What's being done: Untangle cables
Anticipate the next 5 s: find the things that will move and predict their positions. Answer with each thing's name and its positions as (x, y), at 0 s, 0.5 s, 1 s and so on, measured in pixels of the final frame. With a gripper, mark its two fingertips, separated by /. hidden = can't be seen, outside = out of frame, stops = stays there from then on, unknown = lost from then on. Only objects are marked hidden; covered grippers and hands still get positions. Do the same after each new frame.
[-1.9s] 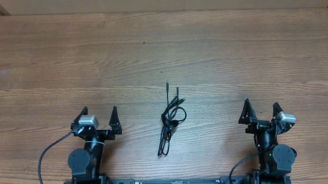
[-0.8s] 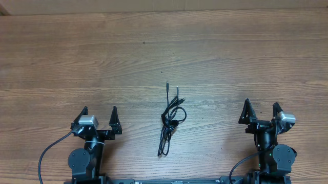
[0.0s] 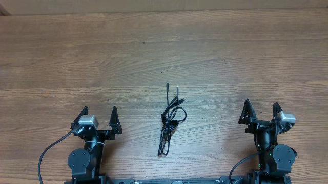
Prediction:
robot's left gripper: (88, 108)/(114, 107) (88, 108)/(114, 107) (88, 108)/(114, 107) (88, 108)/(114, 107) (91, 110)/(117, 109) (92, 107)/(117, 106) (93, 107)/(118, 105) (101, 107)/(125, 107) (109, 105)/(133, 107) (112, 101)/(135, 104) (113, 101)/(137, 104)

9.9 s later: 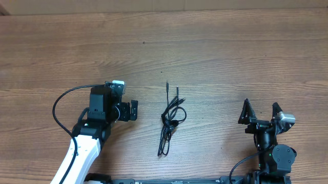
robot's left gripper: (113, 100)/(137, 103) (113, 99)/(137, 103) (113, 100)/(137, 103) (113, 100)/(136, 104) (113, 101)/(136, 104) (113, 102)/(136, 105) (113, 101)/(136, 104) (109, 91)/(135, 96) (114, 85)/(140, 92) (121, 88)/(146, 97) (120, 92)/(145, 101)

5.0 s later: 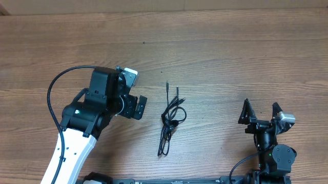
black cable bundle: (171, 119) (171, 119) (171, 119) (171, 119) (171, 119) (171, 119) (171, 119) (171, 119) (171, 119) (169, 114) (168, 110)
robot's left gripper: (120, 92)/(145, 101) (120, 99)/(145, 108) (120, 103)/(145, 108) (118, 103)/(143, 107) (116, 100)/(141, 101) (117, 95)/(142, 96) (112, 94)/(138, 93) (112, 94)/(138, 92) (113, 90)/(138, 88) stops
robot's right gripper: (247, 101)/(273, 103) (244, 100)/(271, 100) (233, 104)/(255, 99) (233, 78)/(254, 81) (211, 81)/(218, 93) (185, 113)/(197, 120) (174, 120)/(189, 128) (173, 119)/(186, 125) (172, 120)/(184, 124) (168, 125)/(179, 128) (169, 129)/(173, 130)

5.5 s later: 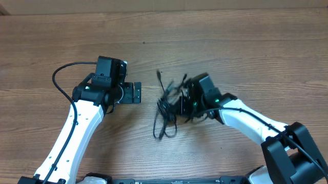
black cable bundle: (167, 105) (161, 85) (162, 74) (166, 70) (163, 74) stops
robot's left gripper: (113, 92)/(139, 92) (131, 91)/(153, 98) (138, 84)/(159, 88) (132, 84)/(153, 75) (136, 84)/(155, 73) (145, 86)/(157, 77) (142, 85)/(155, 71) (149, 81)/(160, 68) (154, 77)/(158, 73) stops
robot's right gripper: (172, 114)/(172, 114) (161, 88)/(161, 88) (168, 82)/(168, 82) (170, 79)/(170, 79) (168, 81)/(168, 81) stops

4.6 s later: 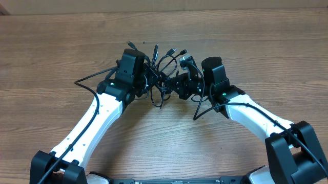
black cable bundle: (161, 75) (162, 75) (162, 74) (163, 74) (163, 74) (160, 75) (156, 79) (155, 87) (161, 98) (163, 98) (164, 97)
robot's left gripper: (153, 78)/(158, 73) (154, 80)/(160, 73) (155, 78)/(159, 74) (155, 78)/(158, 75) (155, 77)/(158, 75) (155, 76)/(155, 76) (155, 78)/(155, 78) (147, 85)/(147, 85) (155, 95)/(156, 95) (161, 96)/(161, 96) (163, 92)/(163, 92)
robot's right gripper: (167, 82)/(167, 82) (167, 82)/(167, 82) (167, 82)/(167, 82) (167, 82)/(167, 82) (167, 82)/(167, 82) (166, 82)/(168, 81) (163, 84)/(170, 78) (176, 79)/(184, 75) (178, 90)/(182, 78) (172, 99)/(174, 87) (173, 98)/(175, 91)

